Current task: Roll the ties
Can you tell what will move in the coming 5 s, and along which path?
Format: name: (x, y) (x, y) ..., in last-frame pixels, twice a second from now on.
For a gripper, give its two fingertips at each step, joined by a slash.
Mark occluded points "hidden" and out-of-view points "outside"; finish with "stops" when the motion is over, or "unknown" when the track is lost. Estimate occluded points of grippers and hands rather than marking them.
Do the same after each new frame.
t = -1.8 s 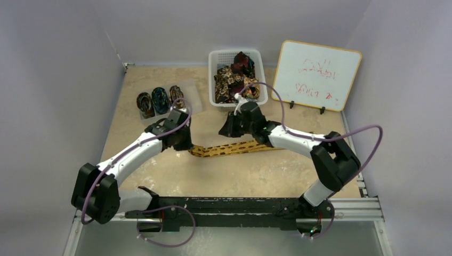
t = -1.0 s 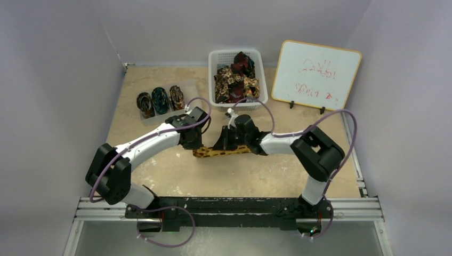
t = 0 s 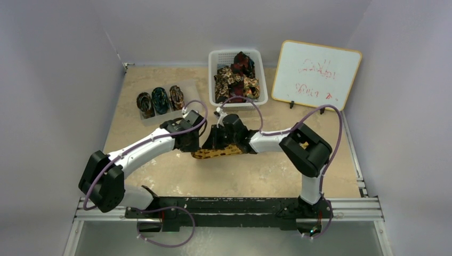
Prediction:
robot's left gripper: (193, 150)/(195, 150) (194, 149)/(196, 149) (198, 149)/(200, 149) (202, 148)/(203, 148) (204, 147)/(206, 147) (204, 149)/(206, 149) (207, 149)/(215, 150) (212, 149)/(224, 150) (191, 142)/(205, 139) (181, 152)/(192, 146) (180, 153)/(191, 146)
robot's right gripper: (203, 147)/(203, 147) (204, 151)/(204, 151) (201, 151)/(201, 151) (201, 152)/(201, 152) (203, 154)/(203, 154) (213, 143)/(214, 143) (232, 134)/(237, 134) (233, 134)/(243, 134) (217, 135)/(229, 128) (205, 154)/(211, 135) (212, 163)/(213, 145)

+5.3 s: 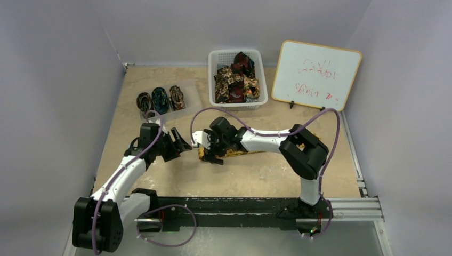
robot's left gripper: (180, 154)/(191, 147) (180, 155)/(191, 148) (180, 155)/(191, 148) (180, 153)/(190, 146) (181, 152)/(191, 146) (186, 157)/(195, 151) (188, 157)/(196, 151) (190, 157)/(198, 152) (193, 157)/(200, 151) (196, 157)/(201, 152) (198, 156)/(200, 154)
robot's right gripper: (211, 161)/(211, 144) (208, 161)/(207, 152) (204, 162)/(204, 152) (204, 151)/(209, 131) (221, 140)/(236, 138) (212, 144)/(219, 145) (212, 148)/(215, 148) (212, 150)/(213, 150) stops

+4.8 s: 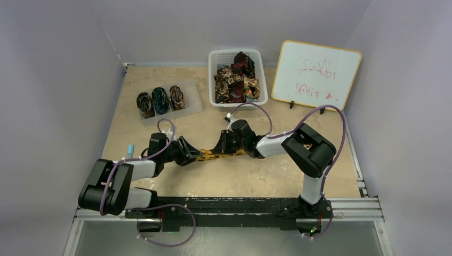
robot's left gripper: (198, 157)/(202, 153) (196, 154)/(198, 152) (195, 153)/(196, 152) (190, 151)/(193, 149) (188, 150)/(191, 148) (190, 148)/(193, 147) (194, 147)/(197, 147) (199, 147)/(202, 147) (198, 148)/(201, 148) (210, 146)/(219, 147) (215, 145)/(229, 146)
robot's right gripper: (212, 152)/(213, 152) (210, 151)/(213, 151) (205, 150)/(206, 150) (204, 149)/(206, 148) (202, 152)/(204, 151) (219, 137)/(221, 137) (229, 137)/(231, 137) (233, 140)/(235, 140) (230, 144)/(231, 144) (240, 137)/(247, 139) (238, 138)/(249, 140)

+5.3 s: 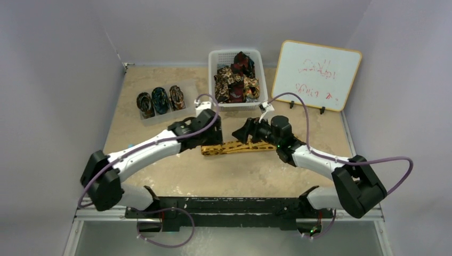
robot's left gripper: (207, 139)/(221, 138) (181, 150)/(193, 143) (179, 152)/(190, 144) (180, 152)/(190, 145) (181, 153)/(191, 146) (181, 154)/(191, 146) (181, 154)/(191, 147) (183, 160)/(193, 153) (186, 158)/(194, 152) (188, 159)/(196, 153) (191, 162)/(198, 156)
robot's right gripper: (233, 133)/(243, 130) (209, 150)/(214, 131) (211, 155)/(211, 137) (210, 157)/(209, 145) (206, 160)/(205, 153) (204, 168)/(202, 159) (205, 159)/(207, 139) (212, 157)/(225, 152) (210, 154)/(217, 154) stops

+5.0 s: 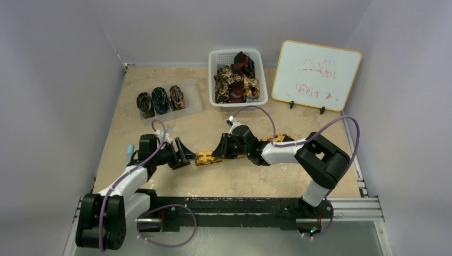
robot's left gripper: (191, 162)/(198, 156) (193, 161)/(200, 156) (196, 165)/(203, 160) (194, 162)/(201, 157) (196, 162)/(202, 158) (198, 161)/(201, 159) (197, 158)/(200, 157) (197, 157)/(200, 156) (197, 153)/(200, 152) stops

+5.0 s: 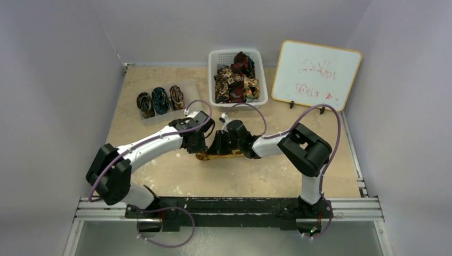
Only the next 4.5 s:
robot's left gripper: (198, 151)/(202, 150) (201, 150)/(205, 150) (205, 150)/(210, 149) (214, 151)/(225, 151) (211, 143)/(229, 141) (186, 153)/(200, 145) (182, 155)/(194, 146) (183, 155)/(194, 146) (182, 155)/(194, 146) (179, 155)/(191, 146)
robot's right gripper: (207, 153)/(208, 153) (207, 153)/(208, 153) (227, 145)/(230, 145) (239, 135)/(246, 137) (234, 136)/(245, 134) (211, 145)/(218, 130) (213, 156)/(215, 138) (212, 158)/(212, 144) (206, 160)/(206, 152) (200, 164)/(200, 147)

